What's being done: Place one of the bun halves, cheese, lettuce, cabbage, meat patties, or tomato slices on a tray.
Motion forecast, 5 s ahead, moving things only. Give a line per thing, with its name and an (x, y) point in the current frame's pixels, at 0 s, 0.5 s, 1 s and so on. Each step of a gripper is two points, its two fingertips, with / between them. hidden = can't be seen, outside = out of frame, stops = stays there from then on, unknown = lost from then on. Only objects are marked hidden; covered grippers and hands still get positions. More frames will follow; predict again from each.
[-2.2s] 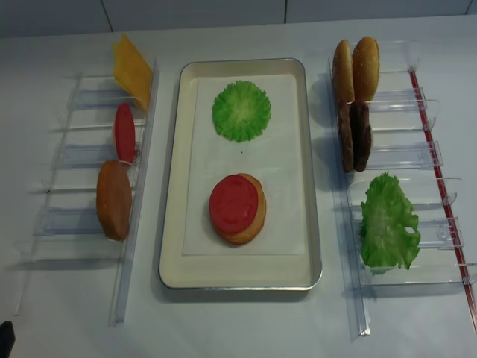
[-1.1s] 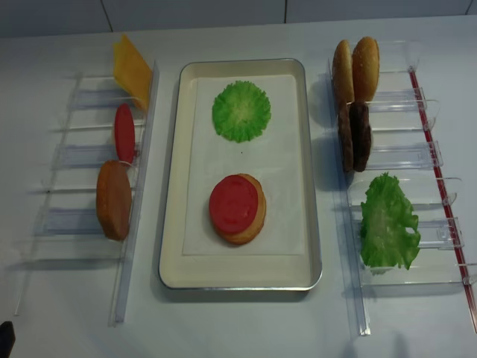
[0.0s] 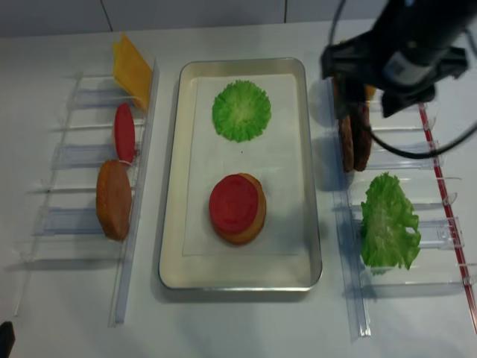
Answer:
brown meat patty: (346, 136) (346, 136) (346, 136) (346, 136) (346, 136) (350, 131) (346, 107) (279, 132) (240, 166) (225, 184) (232, 179)
right gripper: (341, 117)/(386, 116) (320, 121)/(362, 121) (318, 125)/(358, 126) (322, 132)/(356, 134) (332, 137)/(355, 138) (344, 129)/(356, 130) (346, 99)/(357, 102) (285, 121)/(294, 129) (250, 157)/(258, 166) (237, 177)/(245, 186) (244, 170)/(251, 180)

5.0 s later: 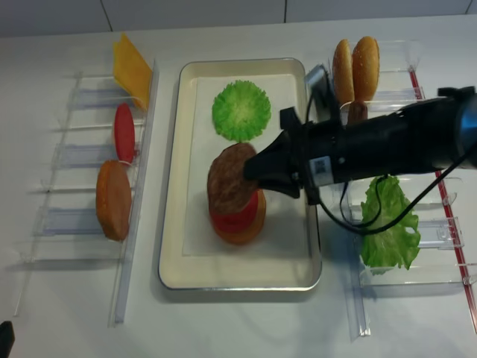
brown meat patty: (233, 179) (237, 184) (238, 179) (236, 183) (234, 188) (236, 189) (238, 192) (238, 193) (237, 195) (235, 197) (235, 199)
right gripper: (244, 169)/(252, 180) (248, 174)/(256, 185) (249, 171)/(256, 182) (246, 175)/(253, 186) (244, 179)/(251, 190) (244, 179)/(253, 193) (244, 181)/(256, 198) (244, 184)/(255, 200) (243, 188)/(254, 205) (241, 193)/(253, 210) (242, 195)/(255, 213)

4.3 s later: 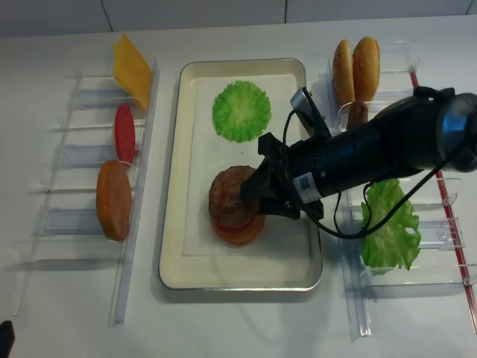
right gripper: (241, 192)/(253, 209) (241, 194)/(254, 212) (242, 196)/(256, 215) (246, 201)/(261, 218) (249, 196)/(264, 209) (250, 196)/(268, 206) (263, 179)/(283, 185) (329, 159)/(352, 163) (428, 133)/(452, 140) outside outside

